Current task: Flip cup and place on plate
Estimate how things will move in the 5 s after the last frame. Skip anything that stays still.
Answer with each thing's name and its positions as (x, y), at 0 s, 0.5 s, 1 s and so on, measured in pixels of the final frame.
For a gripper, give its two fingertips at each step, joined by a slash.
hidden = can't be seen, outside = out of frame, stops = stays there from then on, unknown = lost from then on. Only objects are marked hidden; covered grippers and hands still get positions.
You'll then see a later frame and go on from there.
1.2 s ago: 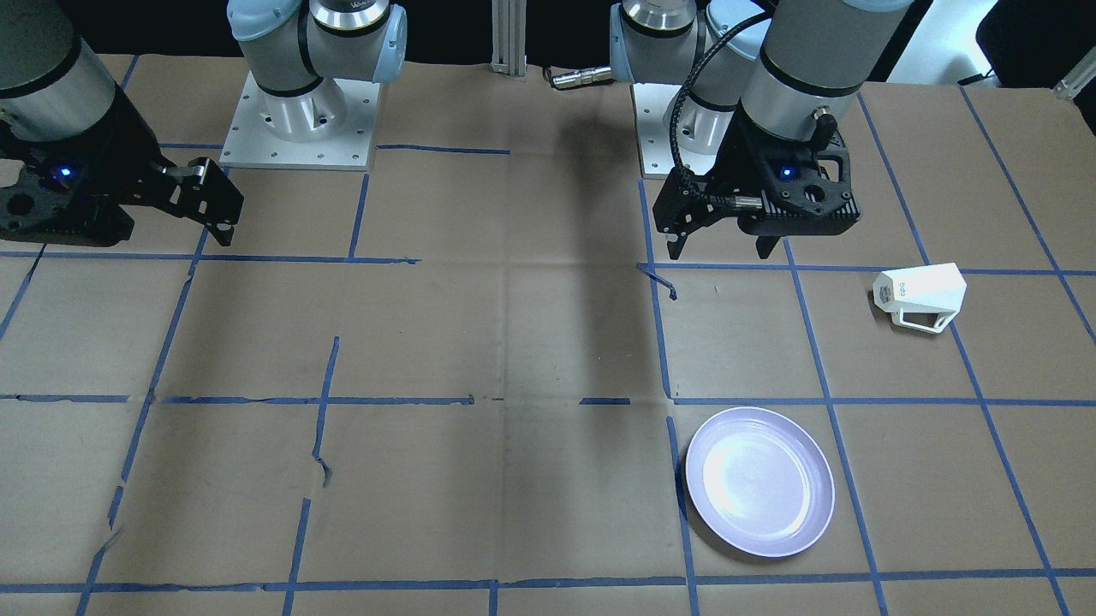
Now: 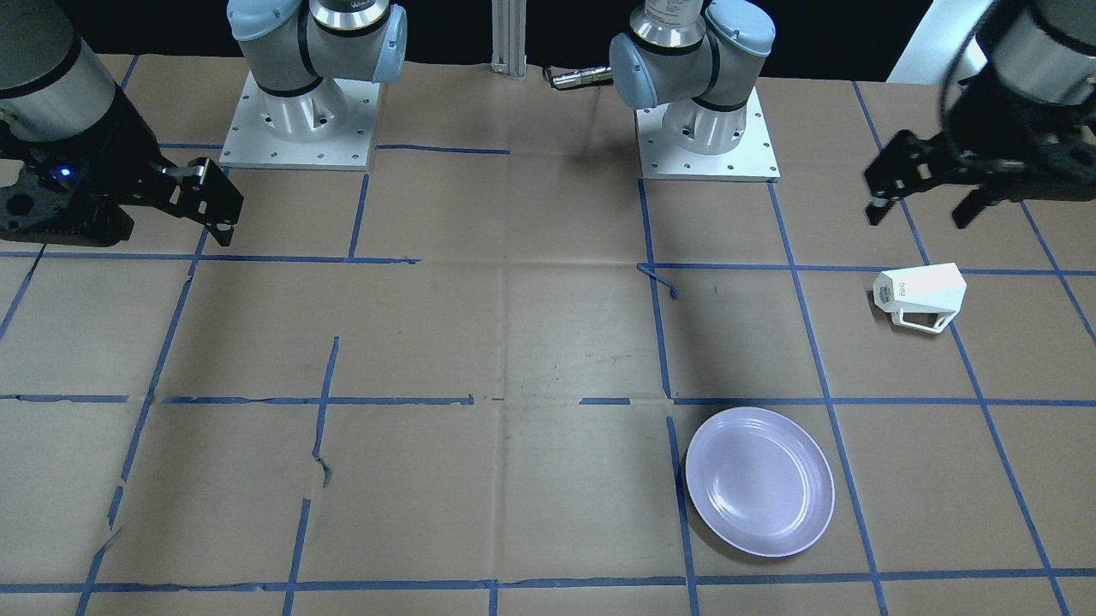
white faceted cup with handle: (920, 294) (920, 294) (920, 294) (920, 294) (920, 294) (920, 294) (920, 294) (921, 293) (944, 276) (987, 244) (971, 280)
robot's left gripper: (946, 225)/(867, 223) outside/(1042, 189) outside/(1081, 178) (1073, 235)/(1039, 214) (1004, 268)/(997, 240) (969, 279)/(979, 249) (940, 286)/(963, 257) (936, 282)/(950, 266) (950, 271)/(951, 270) (1008, 229)/(1009, 228) (1025, 209)/(1025, 208)

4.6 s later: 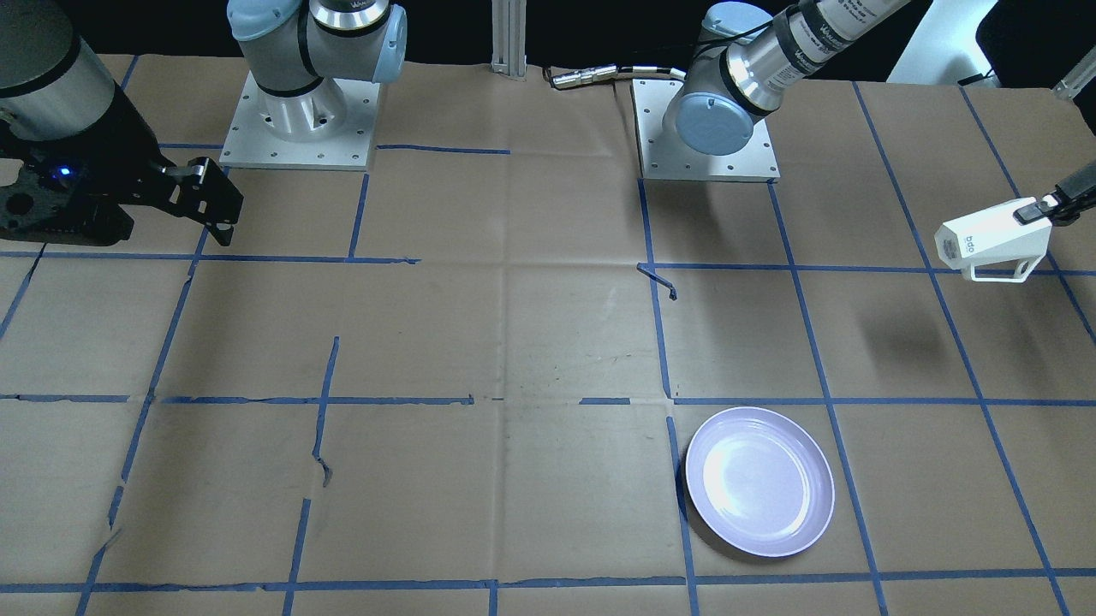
white faceted cup with handle: (993, 240) (966, 288) (940, 336) (881, 394) (820, 443) (798, 453) (777, 463) (768, 463) (770, 455) stops
robot's left gripper: (1015, 221)/(1016, 220) (1021, 218)/(1022, 217) (963, 298)/(962, 297) (841, 374)/(838, 373) (780, 424)/(777, 423) (750, 450)/(748, 450) (763, 453)/(742, 450) (815, 422)/(741, 414) (762, 310)/(683, 312) (734, 216)/(654, 216) (746, 207)/(665, 208)

